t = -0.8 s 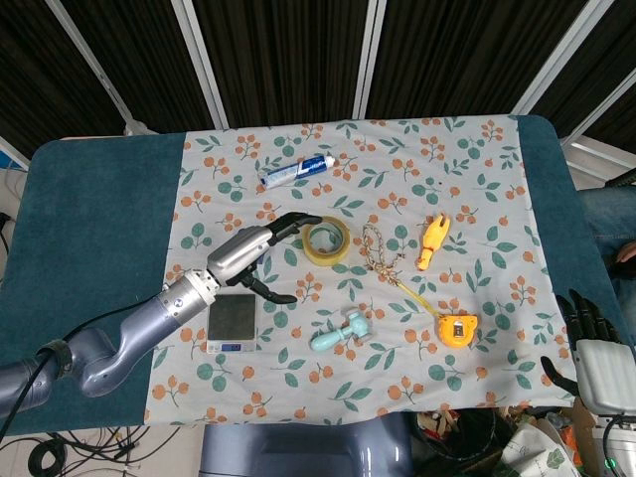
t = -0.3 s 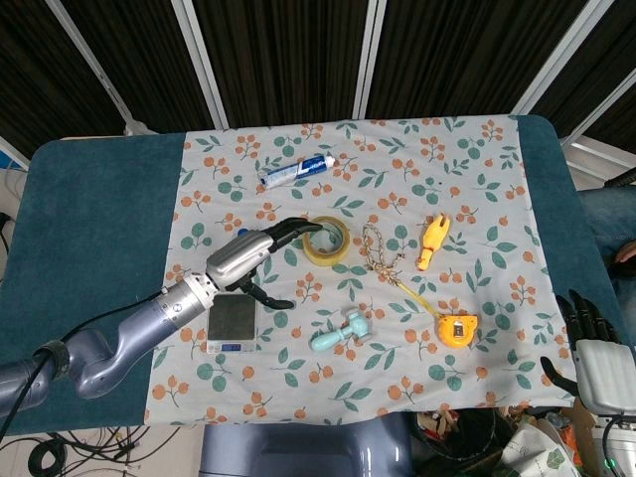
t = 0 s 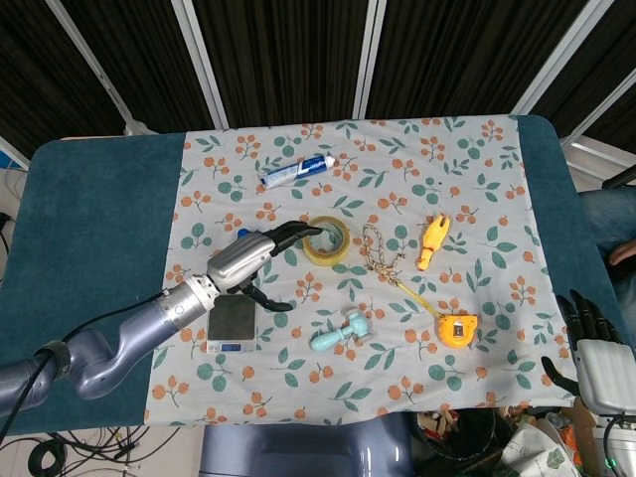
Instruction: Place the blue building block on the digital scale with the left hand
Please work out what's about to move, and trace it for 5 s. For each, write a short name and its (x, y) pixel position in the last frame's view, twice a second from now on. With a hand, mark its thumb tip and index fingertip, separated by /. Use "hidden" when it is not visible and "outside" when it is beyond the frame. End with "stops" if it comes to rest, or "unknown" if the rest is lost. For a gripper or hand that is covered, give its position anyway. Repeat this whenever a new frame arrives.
left robot hand: (292, 308)/(322, 231) (268, 292)/(297, 219) (199, 325)/(225, 268) (164, 370)/(189, 322) (169, 388)/(194, 342) (177, 388)/(202, 344) (181, 390)/(207, 348) (182, 390)/(210, 349) stops

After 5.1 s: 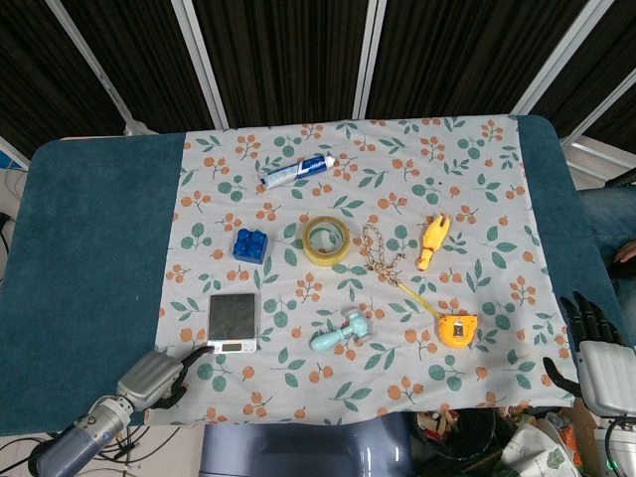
blue building block: (250, 246) (250, 246) (250, 246) (250, 246) (250, 246) (250, 246) (245, 244) (236, 241) (206, 291) (220, 312) (224, 318)
left robot hand: (185, 388)/(214, 348) (185, 388)/(214, 349) (190, 379)/(214, 324) (192, 322)/(205, 253) (216, 264)/(228, 202) (248, 272)/(264, 215) (250, 261)/(264, 225) (242, 260)/(256, 223) (210, 311)/(229, 273) (221, 332)/(243, 293) (223, 339)/(253, 286)

